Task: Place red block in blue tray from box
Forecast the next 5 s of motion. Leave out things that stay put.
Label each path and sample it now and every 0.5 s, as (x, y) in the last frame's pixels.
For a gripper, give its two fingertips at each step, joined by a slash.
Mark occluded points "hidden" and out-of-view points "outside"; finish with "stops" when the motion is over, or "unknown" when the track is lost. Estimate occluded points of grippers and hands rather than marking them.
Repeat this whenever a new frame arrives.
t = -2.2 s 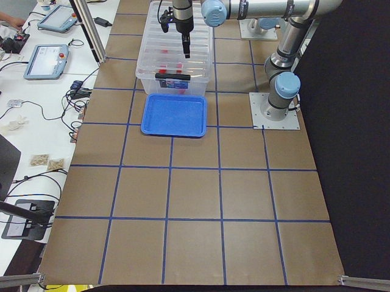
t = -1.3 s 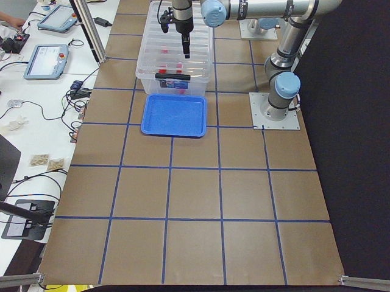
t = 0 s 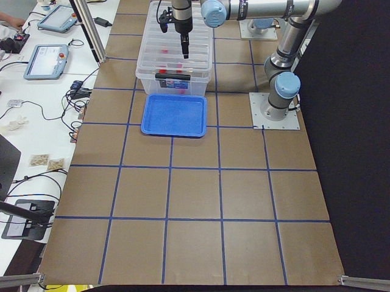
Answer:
clear plastic box lid: (177, 33) (178, 30) (178, 27) (178, 24) (179, 21) (179, 18) (179, 17) stops
robot's left gripper: (187, 59)/(186, 46) (187, 59)/(186, 46) (186, 59)/(186, 46) (185, 59)/(184, 47) (182, 60)/(182, 47) (182, 57)/(183, 45) (182, 61)/(183, 49) (181, 68)/(182, 57) (182, 73)/(183, 63) (182, 76)/(184, 67) (181, 80)/(183, 71)
robot's right gripper: (182, 6)/outside (182, 5)/outside (182, 3)/outside (183, 0)/outside outside outside outside outside outside outside outside

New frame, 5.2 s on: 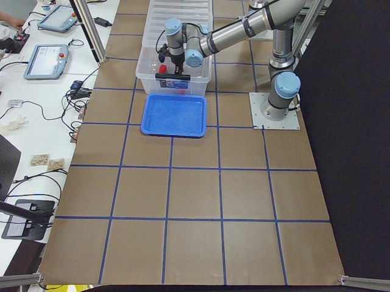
red block: hidden hidden hidden hidden hidden hidden hidden (171, 67) (172, 87) (174, 107) (173, 113)
robot's left gripper: (181, 82)/(182, 73) (180, 84)/(182, 75) (181, 85)/(182, 77) (182, 84)/(182, 80) (180, 82)/(181, 78) (180, 75)/(180, 72) (178, 61)/(178, 58) (174, 67)/(174, 63) (178, 91)/(178, 87) (178, 108)/(178, 104) (176, 115)/(177, 111)

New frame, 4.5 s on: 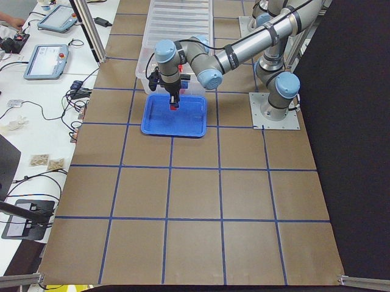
red block: (174, 106) (173, 113) (173, 119) stops
robot's left gripper: (178, 107)/(178, 103) (176, 115)/(177, 111) (177, 119)/(178, 115) (179, 121)/(179, 116) (175, 122)/(178, 108) (171, 105)/(173, 90) (176, 78)/(177, 65) (182, 64)/(184, 52) (186, 61)/(188, 49) (187, 58)/(189, 45) (188, 58)/(190, 45)

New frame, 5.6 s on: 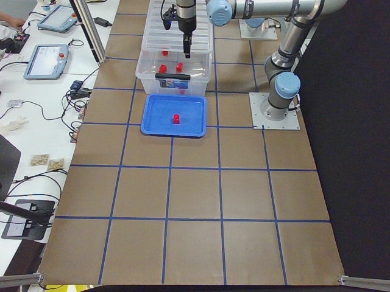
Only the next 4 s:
clear plastic box lid: (179, 16) (179, 20) (178, 24) (178, 28) (178, 32) (177, 34) stops
robot's right gripper: outside outside outside (180, 1)/outside (180, 4)/outside (179, 3)/outside outside outside outside

